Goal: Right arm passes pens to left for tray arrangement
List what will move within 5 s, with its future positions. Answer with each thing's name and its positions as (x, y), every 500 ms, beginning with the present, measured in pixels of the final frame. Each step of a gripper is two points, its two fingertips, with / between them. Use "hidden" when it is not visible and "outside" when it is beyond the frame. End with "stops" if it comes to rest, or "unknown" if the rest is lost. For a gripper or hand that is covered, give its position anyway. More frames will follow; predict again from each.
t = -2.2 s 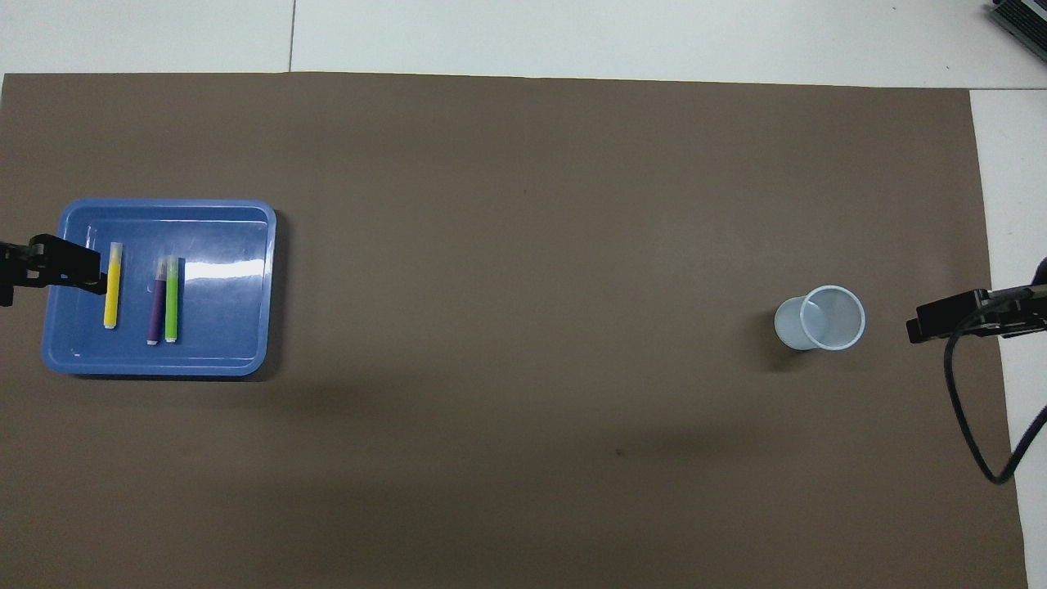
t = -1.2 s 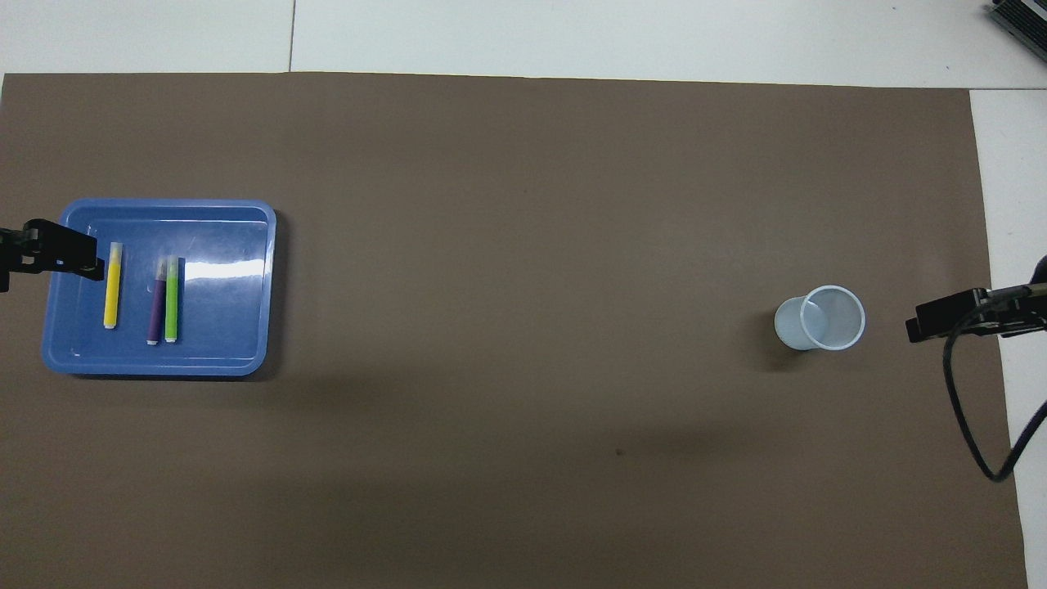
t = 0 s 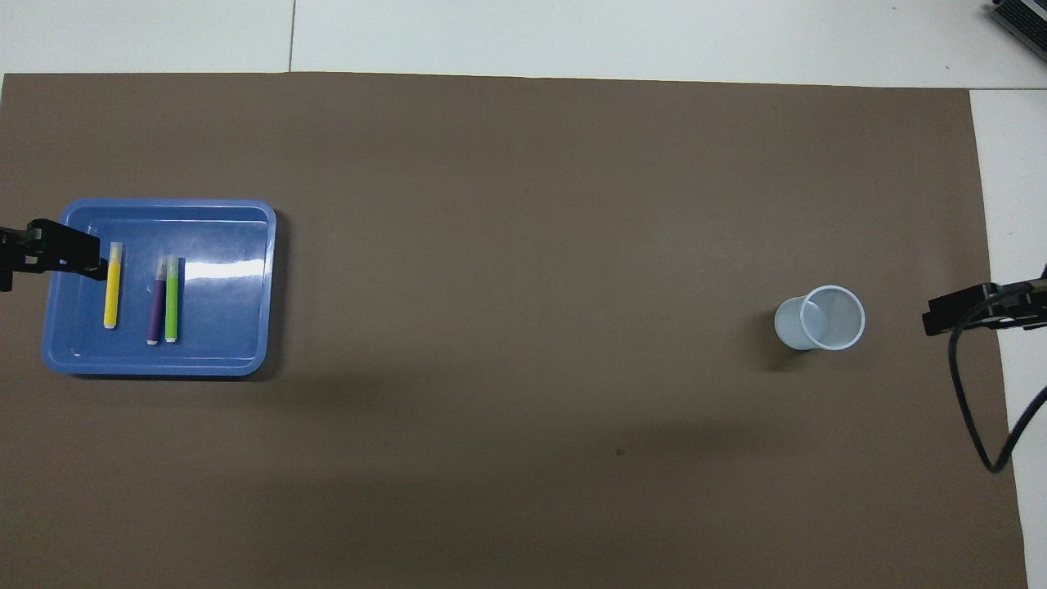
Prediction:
robot's left gripper: (96, 269)/(5, 280) (100, 269)/(9, 279) (100, 268)/(9, 278) (96, 267)/(5, 278) (97, 267)/(6, 277) (96, 273)/(4, 283) (93, 274)/outside (92, 273)/outside (85, 272)/outside (82, 273)/outside (79, 274)/outside
robot's right gripper: (1024, 319)/(933, 324) (1028, 318)/(936, 323) (1028, 317)/(936, 323) (1027, 317)/(935, 323) (1016, 291)/(924, 294) (1010, 287)/(918, 289) stops

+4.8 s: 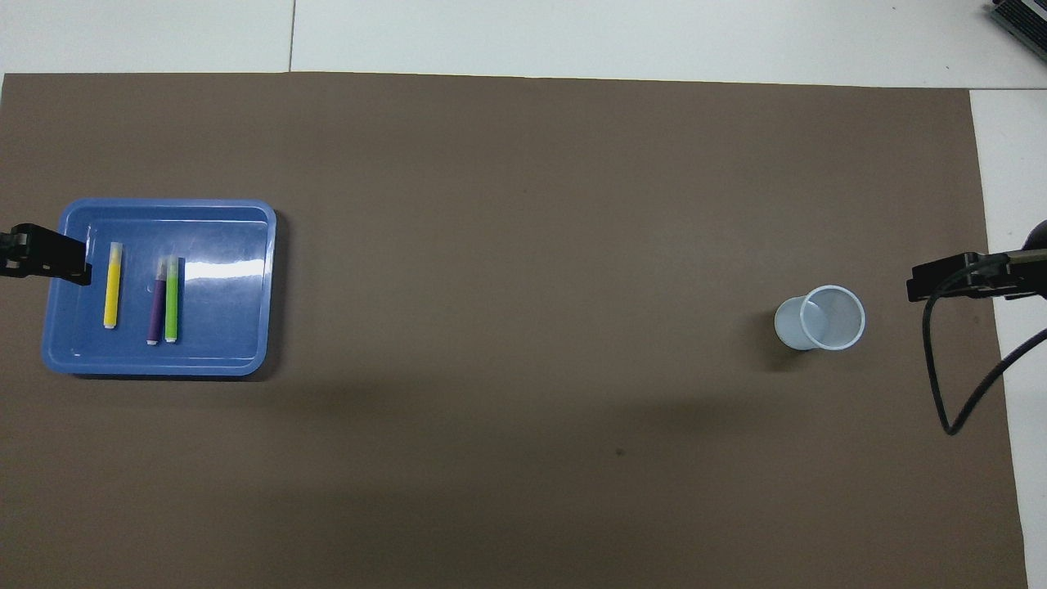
robot's right gripper: (1008, 289)/(917, 291) (1021, 262)/(927, 264) (1026, 255)/(931, 257) (1024, 254)/(929, 256) (1023, 252)/(928, 255) (1024, 252)/(928, 254) (1028, 248)/(931, 251) (1011, 249)/(918, 252) (1001, 255)/(910, 258) stops

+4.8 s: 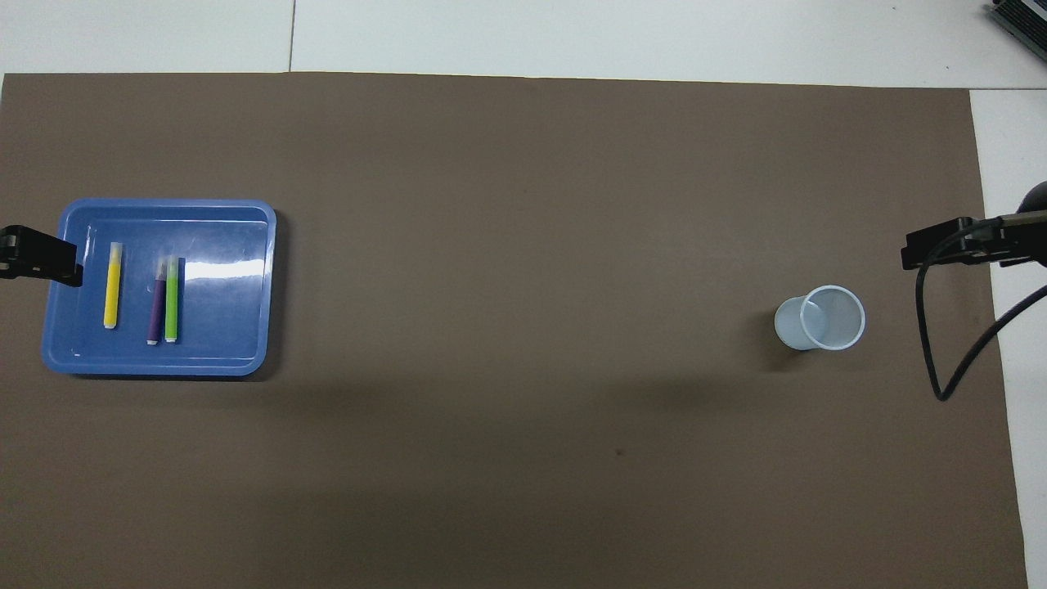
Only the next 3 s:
robot's left gripper: (70, 275)/outside (69, 275)/outside (69, 275)/outside (75, 274)/outside (92, 272)/outside (116, 274)/(24, 272) (119, 274)/(27, 272)
robot's right gripper: (1003, 255)/(911, 258) (1003, 255)/(911, 258) (1023, 258)/(935, 257) stops

